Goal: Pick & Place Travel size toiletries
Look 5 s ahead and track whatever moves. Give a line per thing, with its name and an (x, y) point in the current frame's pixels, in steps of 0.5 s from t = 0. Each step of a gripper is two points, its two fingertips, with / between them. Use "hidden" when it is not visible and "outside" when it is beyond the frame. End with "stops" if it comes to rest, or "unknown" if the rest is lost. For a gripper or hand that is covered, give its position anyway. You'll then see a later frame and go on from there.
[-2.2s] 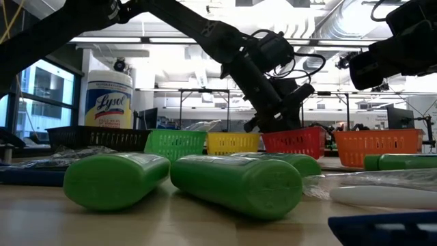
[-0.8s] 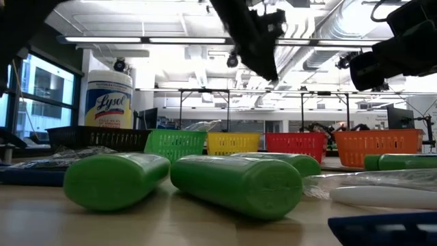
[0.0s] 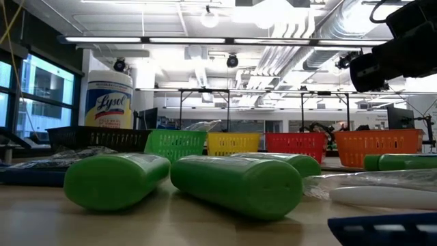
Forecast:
robot's left gripper: outside outside (106, 25)/(106, 25) (103, 36)/(103, 36) (87, 44)/(87, 44) (95, 55)/(95, 55) (106, 61)/(106, 61) (108, 51)/(108, 51) (108, 54)/(108, 54) (107, 59)/(107, 59) (107, 63)/(107, 63)
robot's right gripper: (374, 52)/(373, 52) (372, 47)/(371, 47) (371, 47)/(371, 47) (367, 49)/(367, 49) (367, 48)/(367, 48) (345, 55)/(345, 55) (333, 69)/(333, 69) (332, 51)/(332, 51) (337, 58)/(337, 58) (338, 64)/(338, 64) (331, 77)/(331, 77)

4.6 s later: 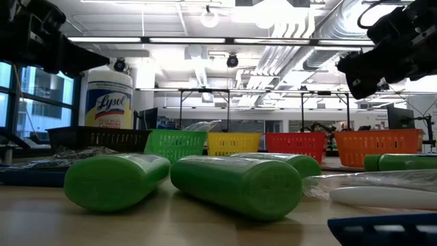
robot's right gripper: (338, 68)/(337, 68) (331, 79)/(331, 79) (331, 77)/(330, 77) (330, 84)/(330, 84) (329, 90)/(329, 90) (337, 87)/(337, 87) (338, 44)/(338, 45) outside outside outside outside

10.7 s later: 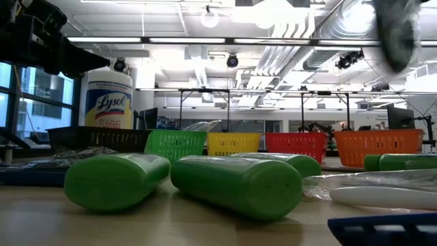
orange plastic basket: (379, 148) (379, 148) (379, 148) (380, 148) (381, 148) (388, 148) (407, 148) (422, 148) stops
black item in clear wrapper: (397, 31) (384, 45) (367, 58) (368, 82) (375, 108) (380, 124) hidden hidden hidden hidden hidden
robot's right gripper: outside (368, 0)/(368, 1) (365, 27)/(365, 27) (354, 61)/(354, 61) (361, 81)/(361, 81) (384, 113)/(384, 113) (392, 129)/(392, 129) (386, 128)/(390, 131) (361, 91)/(362, 100) outside/(330, 1) (340, 15)/(340, 15)

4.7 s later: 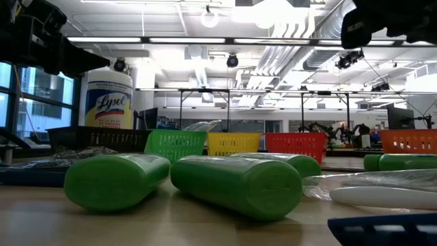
robot's right gripper: outside (330, 20)/(330, 20) (326, 33)/(326, 33) (347, 14)/(347, 14) (356, 24)/(356, 24) (356, 34)/(356, 34) (356, 39)/(356, 39) (350, 48)/(350, 48) (348, 52)/(348, 52) (348, 53)/(348, 53) (346, 59)/(346, 59)

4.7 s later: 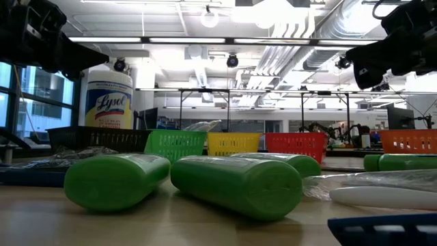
robot's left gripper: (106, 58)/(106, 58) (106, 58)/(106, 58) (106, 59)/(106, 59) (106, 61)/(106, 61) (112, 54)/(112, 54) (172, 37)/(172, 37) (237, 61)/(228, 58) (266, 97)/(237, 91) (271, 131)/(239, 126) (278, 157)/(248, 157) (271, 160)/(250, 161)
robot's right gripper: (347, 55)/(347, 55) (343, 63)/(343, 63) (343, 64)/(343, 64) (343, 64)/(343, 64) (338, 64)/(338, 64) (338, 65)/(338, 65) (341, 64)/(341, 64) (341, 63)/(341, 63) (342, 65)/(342, 65) stops

